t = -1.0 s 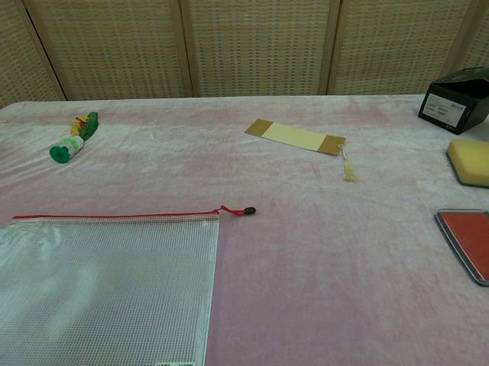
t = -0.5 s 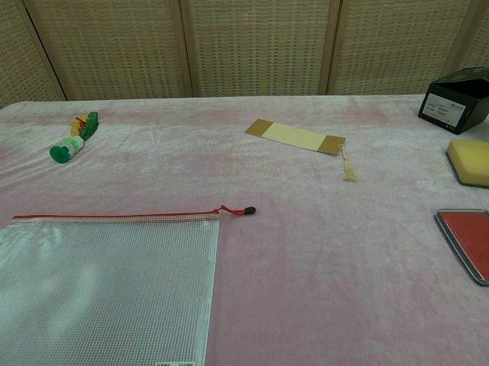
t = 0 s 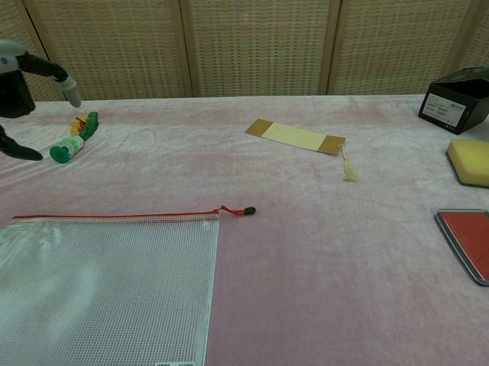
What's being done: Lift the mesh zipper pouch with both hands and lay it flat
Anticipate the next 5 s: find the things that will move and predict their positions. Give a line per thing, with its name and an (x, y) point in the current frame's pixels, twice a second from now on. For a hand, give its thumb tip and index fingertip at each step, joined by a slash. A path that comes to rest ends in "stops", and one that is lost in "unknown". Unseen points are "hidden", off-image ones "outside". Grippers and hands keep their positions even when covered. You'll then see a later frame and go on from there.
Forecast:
mesh pouch with red zipper: (88, 294) (88, 294) (88, 294) (88, 294) (88, 294) (88, 294) (115, 280) (152, 255) (202, 234) (222, 226) (223, 226)
left robot hand: (41, 157)/(78, 105) (179, 188)/(193, 164) (232, 215)/(240, 201) (233, 216)/(241, 205) (233, 217)/(239, 207) (238, 205)/(240, 201) (238, 155)/(241, 152) (254, 101)/(256, 98) (299, 81)/(300, 77) (313, 71)/(314, 67) (314, 71)/(315, 67)
right robot hand: outside outside outside outside outside outside outside outside (428, 130)/(402, 98) (360, 146)/(345, 122) (307, 142)/(306, 123)

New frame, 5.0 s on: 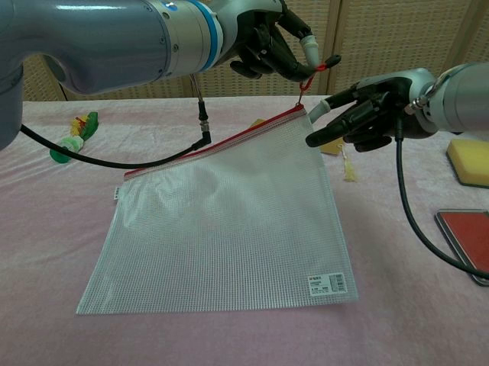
mesh pouch with red zipper: (223, 226) (223, 224) (223, 222) (223, 221) (232, 213) (253, 201) (267, 190) (292, 159) (300, 128) (305, 125) (302, 128)
left robot hand: (314, 71)/(315, 67) (310, 68)/(310, 64) (309, 67)/(310, 63) (305, 66)/(306, 63) (287, 75)/(287, 71) (261, 87)/(262, 82) (251, 93)/(251, 87) (209, 86)/(210, 82) (166, 91)/(167, 87) (141, 97)/(142, 93) (136, 99)/(137, 95)
right robot hand: (307, 142)/(306, 123) (298, 136)/(302, 122) (292, 129)/(298, 120) (290, 128)/(296, 120) (293, 111)/(298, 104) (299, 89)/(304, 82) (305, 69)/(311, 64) (328, 36)/(335, 31) (362, 8)/(369, 5) (380, 14)/(387, 10) (381, 27)/(388, 22)

